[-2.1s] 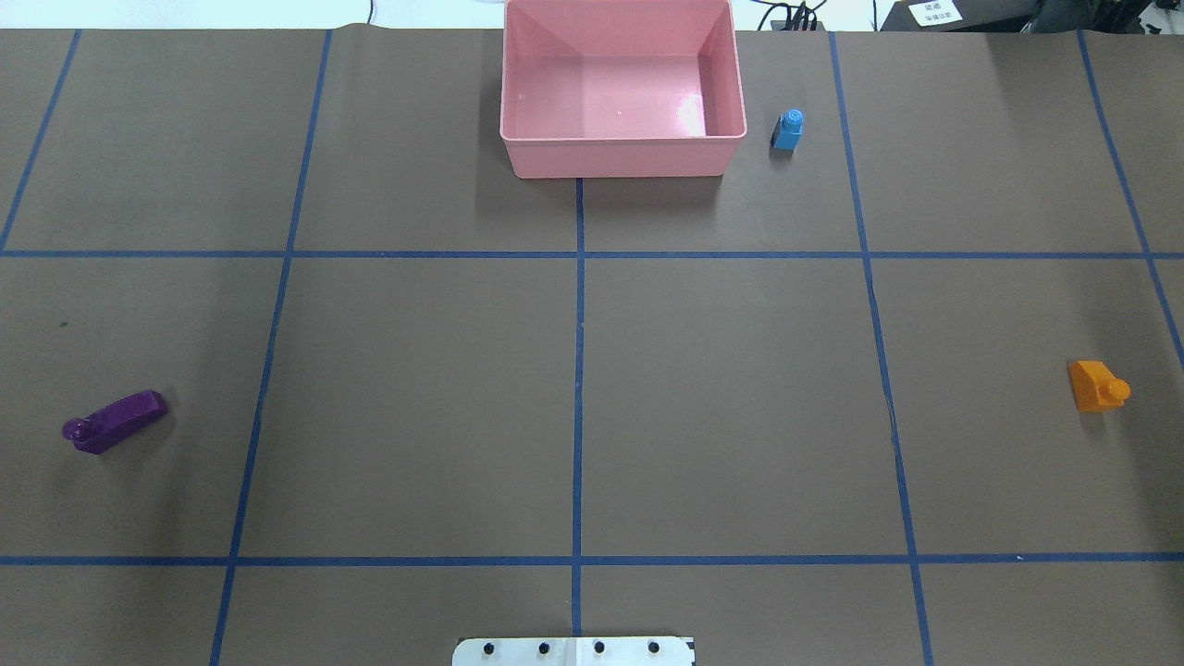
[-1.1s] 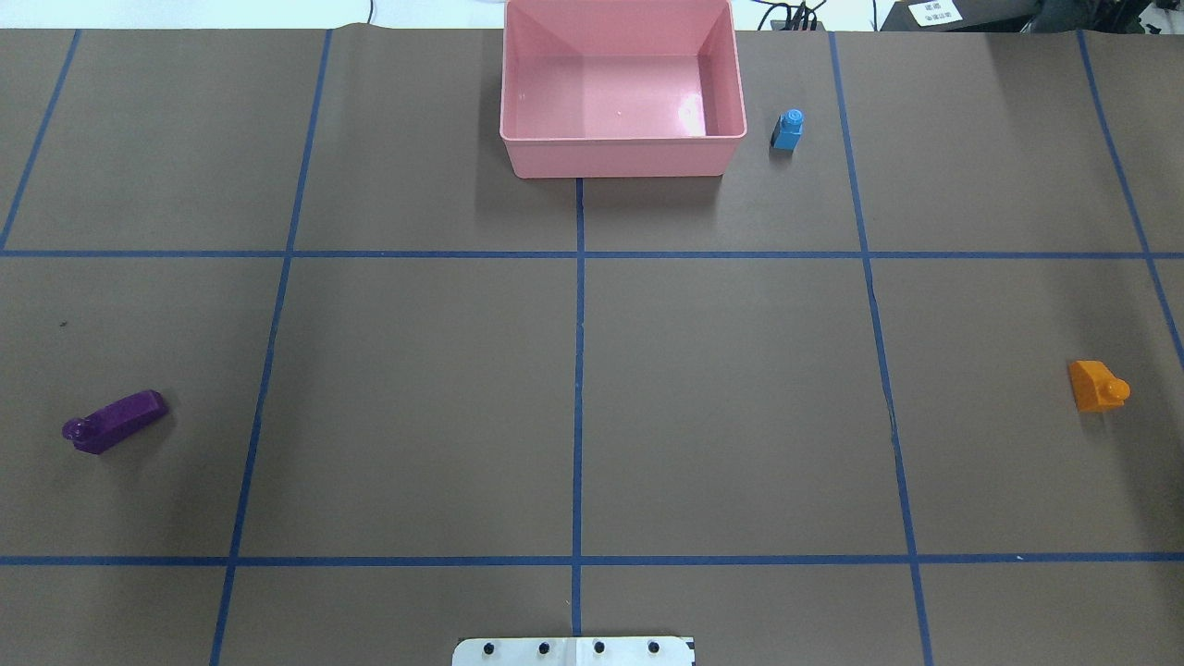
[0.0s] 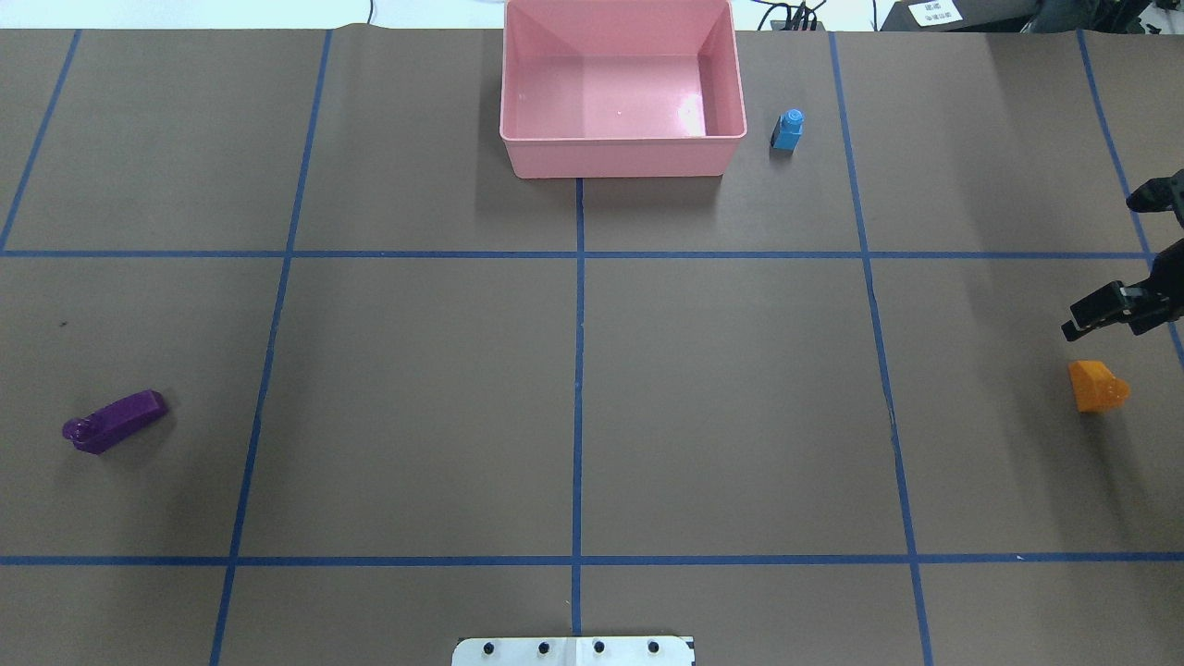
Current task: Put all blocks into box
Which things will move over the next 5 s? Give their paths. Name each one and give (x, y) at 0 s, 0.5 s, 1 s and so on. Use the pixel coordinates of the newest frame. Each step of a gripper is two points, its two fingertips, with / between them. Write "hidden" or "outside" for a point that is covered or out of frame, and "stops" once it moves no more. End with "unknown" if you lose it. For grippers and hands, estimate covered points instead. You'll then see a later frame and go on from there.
orange block: (1097, 385) (1097, 385) (1097, 385) (1115, 373) (1147, 321) (1162, 245) (1139, 178) (1090, 98) (993, 17) hidden hidden
robot's left gripper: outside outside outside outside outside outside (1, 341)/(39, 391) (45, 377)/(76, 430) (73, 390)/(102, 440) (79, 397)/(107, 448) (82, 410)/(110, 460)
robot's right gripper: (1066, 333)/(1128, 328) (1074, 371)/(1136, 367) (1067, 389)/(1127, 385) (1089, 394)/(1113, 393) (1146, 343)/(1170, 343) (1147, 262)/(1172, 261) (1126, 200)/(1150, 197) (1076, 113)/(1100, 107) (967, 22)/(992, 17) outside outside

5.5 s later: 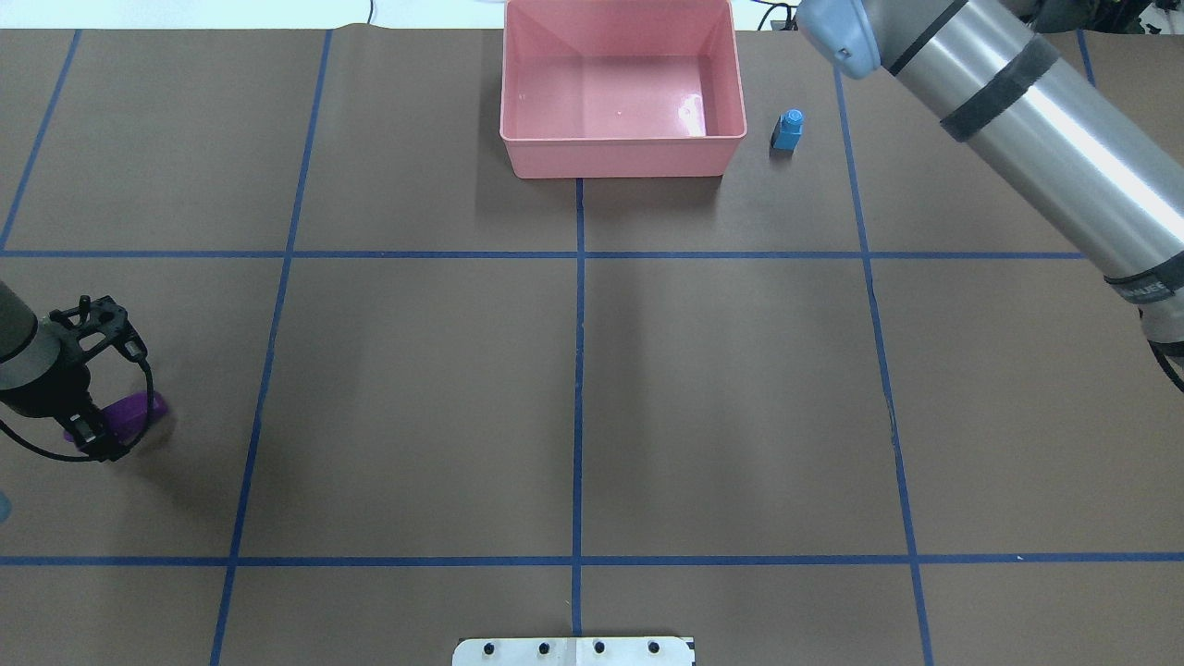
orange block: hidden (699, 20) (689, 51) (673, 92) (662, 114) (651, 133) stops
purple block: (115, 420) (121, 425) (121, 423) (107, 418) (153, 310) (205, 200) (328, 77) (435, 12) (511, 4) (547, 1) (555, 1)
robot's left gripper: (98, 420)/(121, 456) (110, 429)/(121, 447) (114, 430)/(125, 449) (100, 422)/(112, 441) (106, 345)/(122, 362) (203, 216)/(227, 224) (326, 98)/(353, 98) (441, 5)/outside outside outside outside
robot's right gripper: outside (686, 16)/(711, 11) (665, 71)/(688, 65) (660, 96)/(682, 89) (657, 53)/(709, 41) (683, 37)/(748, 28) (766, 75)/(832, 70) (806, 83)/(871, 76) (787, 85)/(848, 74) (777, 121)/(833, 108) (774, 137)/(825, 124)

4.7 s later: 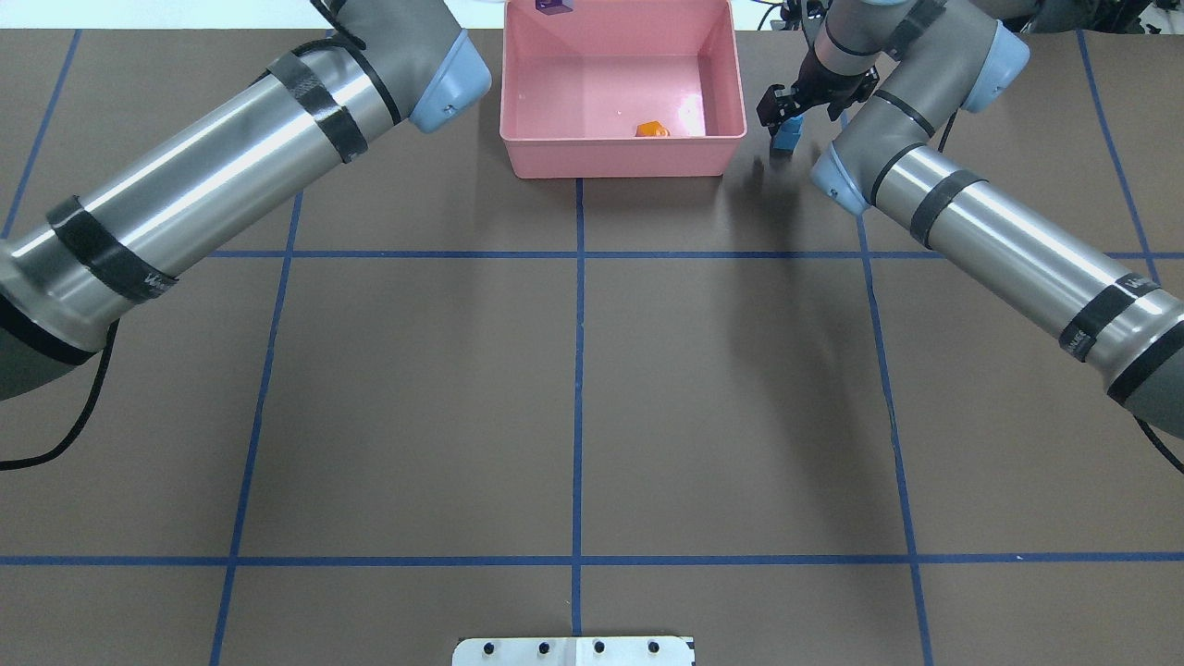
purple block: (555, 0) (555, 1) (555, 3) (561, 21) (580, 73) (587, 124) stops
small blue block: (788, 129) (794, 126) (801, 116) (821, 63) hidden hidden hidden (695, 30) (682, 64) (672, 106) (673, 108)
robot's left gripper: outside outside outside (551, 19)/(577, 17) (562, 54)/(590, 52) (531, 50)/(599, 41) (453, 76)/(529, 81) (289, 174)/(367, 198) (155, 286)/(233, 318) (86, 406)/(154, 450) (60, 510)/(116, 564)
robot's right gripper: (773, 130)/(828, 117) (779, 138)/(818, 128) (790, 126)/(811, 121) (815, 50)/(837, 48) outside outside outside (681, 36)/(705, 32) (670, 54)/(694, 51) (668, 45)/(733, 41) (810, 104)/(888, 95)

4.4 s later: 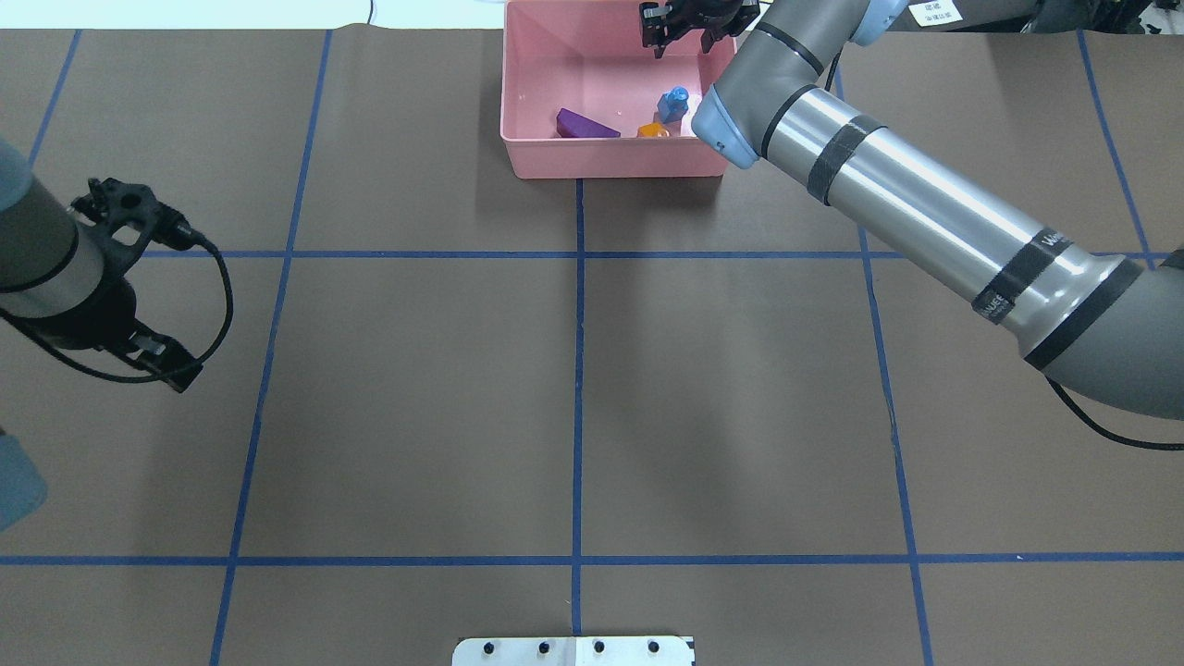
robot's left gripper: (94, 378)/(165, 420) (66, 488)/(124, 540) (38, 577)/(87, 637) (18, 663)/outside outside outside outside outside outside outside outside
robot's right gripper: (660, 47)/(714, 42) (760, 80)/(835, 75) (965, 180)/(1053, 157) (1079, 272)/(1168, 244) (1170, 341)/outside outside outside outside outside outside outside

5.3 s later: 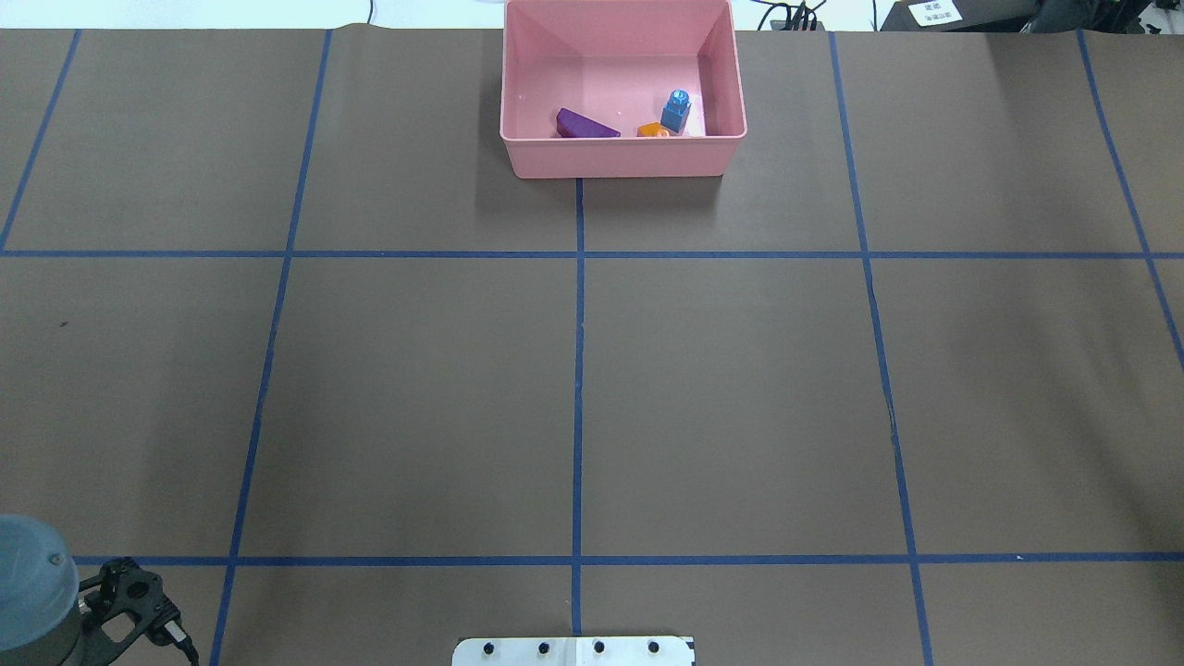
long blue studded block: hidden (113, 646) (143, 596) (175, 557) (207, 517) (240, 478) (278, 441) (316, 404) (372, 346) (431, 265) (467, 166)
robot's left gripper: outside (86, 647)/outside (146, 563)/(176, 579) (174, 523)/(207, 538) (190, 496)/(223, 510) (230, 457)/(262, 469) (252, 442)/(285, 455) (303, 384)/(336, 395) (355, 314)/(389, 321) (415, 251)/(447, 252) (451, 127)/(481, 121)

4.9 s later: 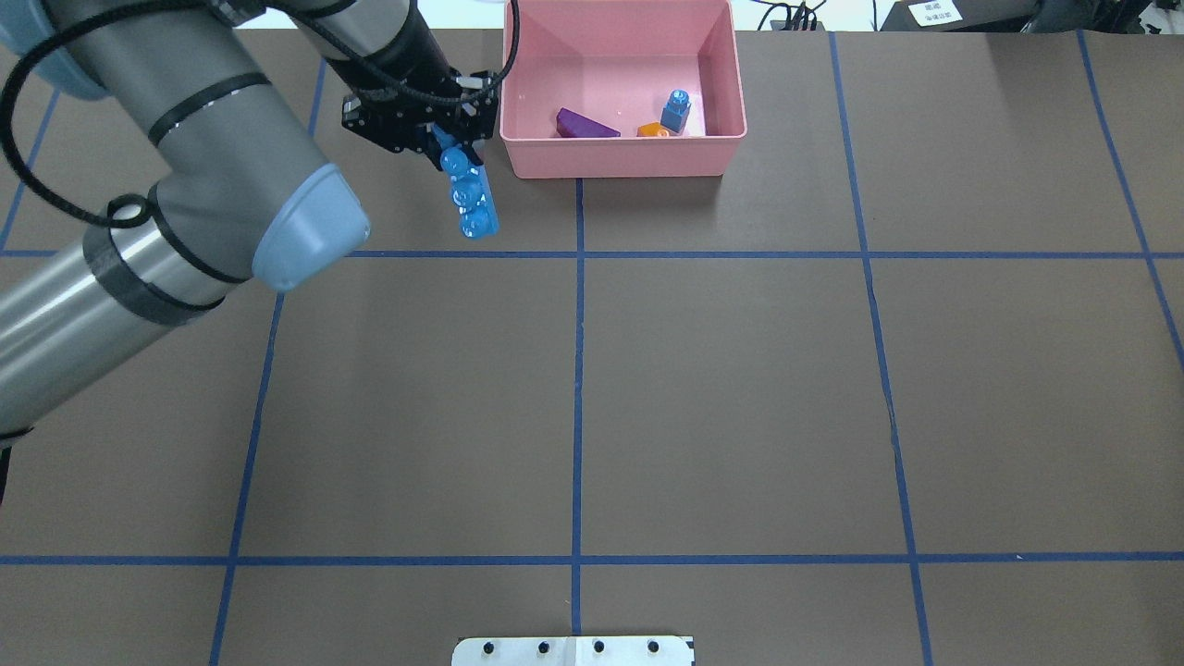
small blue block: (675, 111) (675, 111) (675, 111) (675, 111) (675, 111) (675, 111) (675, 111) (675, 111) (675, 111) (698, 92) (692, 68)
long blue studded block: (464, 181) (489, 90) (536, 68) (580, 66) (611, 109) (617, 109) stops
green block: hidden hidden hidden hidden hidden hidden hidden (753, 15) (705, 40) (666, 93) (644, 70)
robot's left gripper: (449, 145)/(479, 140) (503, 21)/(530, 11) outside (550, 47)/(579, 36) (525, 50)/(591, 27) (438, 27)/(512, 14) (306, 83)/(386, 85) (191, 149)/(275, 160) (71, 174)/(159, 197) outside/(83, 205) outside
robot's right gripper: outside outside outside outside outside (1056, 21)/(1084, 20) outside (735, 1)/outside (684, 44)/(708, 41) (675, 32)/(728, 29) (784, 0)/outside

